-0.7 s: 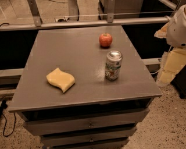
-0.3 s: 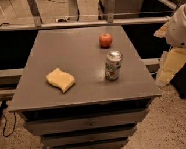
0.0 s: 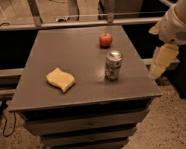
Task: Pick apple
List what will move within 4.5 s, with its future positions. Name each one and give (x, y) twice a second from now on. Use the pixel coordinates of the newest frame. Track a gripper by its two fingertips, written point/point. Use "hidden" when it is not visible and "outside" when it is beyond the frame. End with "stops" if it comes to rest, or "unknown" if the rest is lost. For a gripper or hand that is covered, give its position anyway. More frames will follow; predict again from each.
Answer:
red apple: (105, 40) (105, 40) (105, 40) (105, 40) (105, 40) (105, 40) (105, 40) (105, 40) (103, 40) (101, 40)
robot gripper: (152, 77)/(150, 31) (144, 65)/(143, 25) (139, 57)/(139, 21) (134, 53)/(135, 20) (122, 50)/(127, 22) (111, 48)/(119, 24) (104, 47)/(115, 27) (99, 46)/(110, 30) (97, 44)/(104, 32) (95, 41)/(99, 33)

